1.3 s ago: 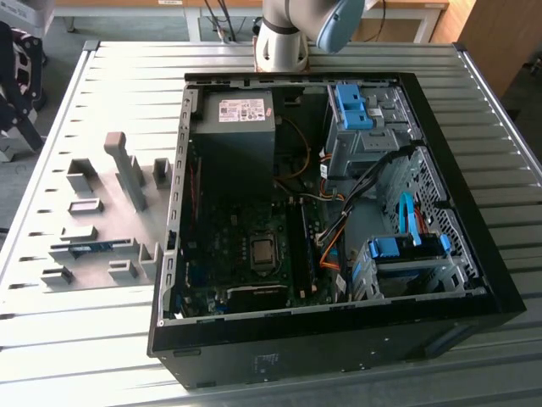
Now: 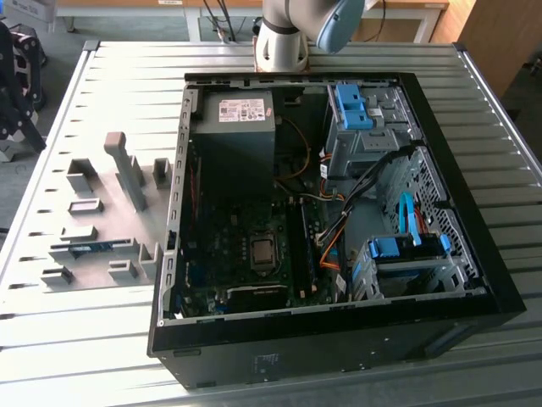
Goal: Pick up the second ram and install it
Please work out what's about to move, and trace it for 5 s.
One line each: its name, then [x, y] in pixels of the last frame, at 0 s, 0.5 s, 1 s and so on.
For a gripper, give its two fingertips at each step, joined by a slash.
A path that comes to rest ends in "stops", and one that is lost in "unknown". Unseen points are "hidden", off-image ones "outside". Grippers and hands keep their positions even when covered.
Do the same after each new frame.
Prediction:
black two-finger gripper: [43, 147]/[39, 151] [43, 147]/[39, 152] [44, 148]/[39, 152] [44, 148]/[39, 153] [44, 148]/[39, 153] [45, 147]/[38, 156] [47, 146]/[37, 159] [48, 145]/[36, 162] [49, 146]/[35, 166] [51, 153]/[38, 174] [53, 161]/[41, 181]

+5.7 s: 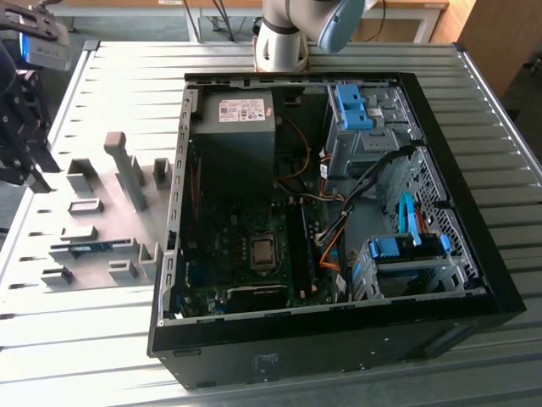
black two-finger gripper: [56, 170]/[46, 191] [59, 176]/[48, 197] [61, 182]/[51, 202] [64, 189]/[55, 207] [66, 196]/[58, 212] [69, 202]/[61, 217] [71, 207]/[64, 222] [73, 210]/[66, 225] [75, 213]/[68, 227] [76, 215]/[69, 230] [77, 217]/[70, 232]

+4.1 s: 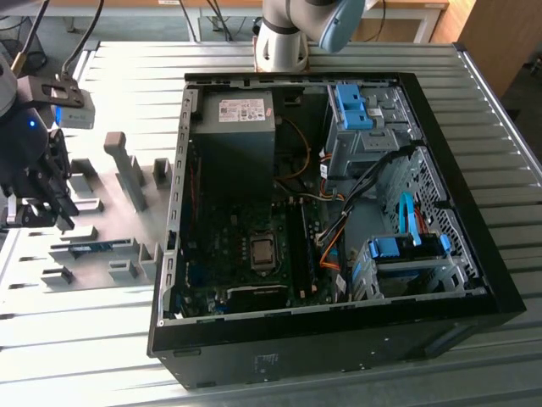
black two-finger gripper: [75, 214]/[69, 228] [76, 216]/[70, 230] [77, 218]/[70, 232] [77, 220]/[71, 234] [78, 222]/[72, 236] [80, 225]/[75, 239] [82, 227]/[76, 241] [84, 230]/[78, 243] [85, 231]/[79, 245] [86, 233]/[81, 246] [88, 235]/[83, 248]

